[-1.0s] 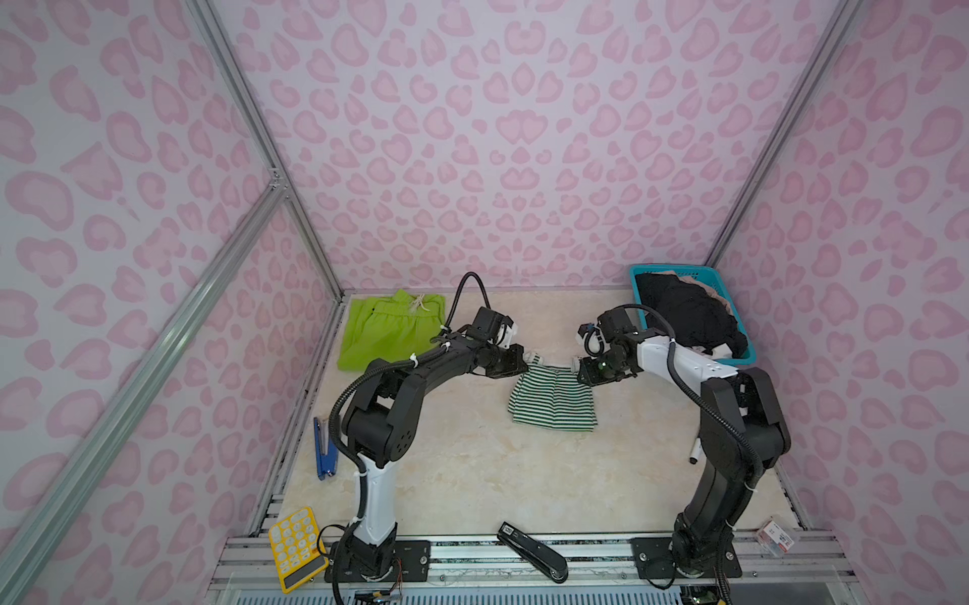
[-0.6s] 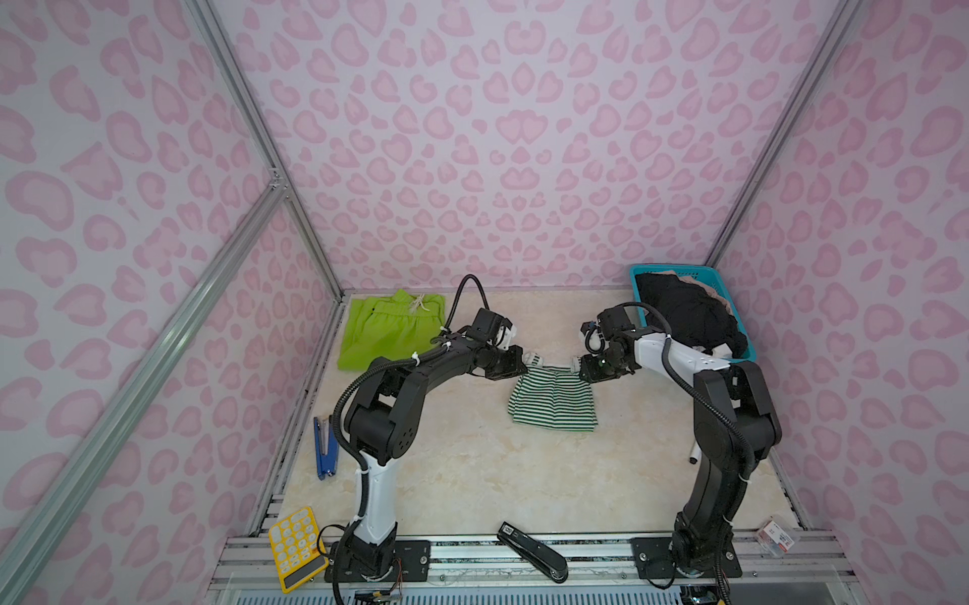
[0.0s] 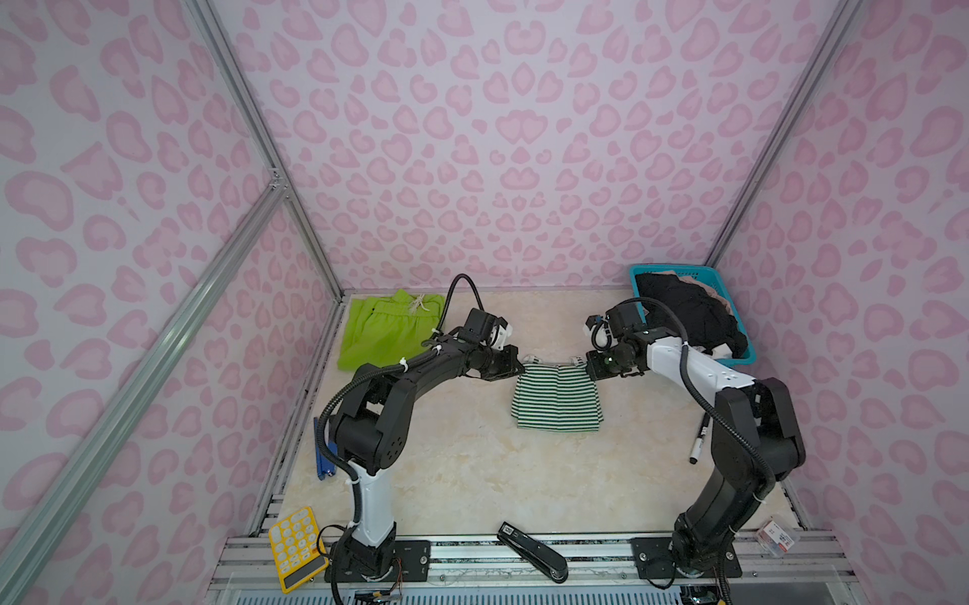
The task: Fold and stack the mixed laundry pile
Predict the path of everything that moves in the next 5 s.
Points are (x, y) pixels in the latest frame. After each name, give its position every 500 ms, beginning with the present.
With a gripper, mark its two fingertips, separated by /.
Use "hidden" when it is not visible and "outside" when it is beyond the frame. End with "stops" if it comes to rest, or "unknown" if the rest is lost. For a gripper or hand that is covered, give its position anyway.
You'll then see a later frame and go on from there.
green-and-white striped top: (556, 396) (558, 382) (559, 377) (557, 377) (539, 371) (478, 331) (425, 319) (397, 325) stops
lime green shorts: (391, 331) (391, 331) (391, 331) (391, 331) (391, 331) (391, 331) (391, 331) (372, 334) stops
robot's left gripper: (525, 371)/(525, 371) (521, 354)/(529, 351) (505, 361)/(522, 354) (522, 385)/(534, 381) (511, 372)/(512, 371) (462, 317)/(463, 317) (404, 298)/(404, 298) (355, 308)/(373, 307) (372, 337)/(398, 329) (372, 355)/(403, 343) (365, 394)/(398, 383)
robot's right gripper: (587, 370)/(588, 370) (588, 356)/(588, 356) (590, 361)/(603, 361) (581, 392)/(593, 391) (576, 386)/(589, 385) (588, 389)/(603, 387) (583, 392)/(597, 391) (576, 392)/(590, 391) (579, 385)/(594, 382) (596, 379)/(619, 371) (622, 379)/(660, 374)

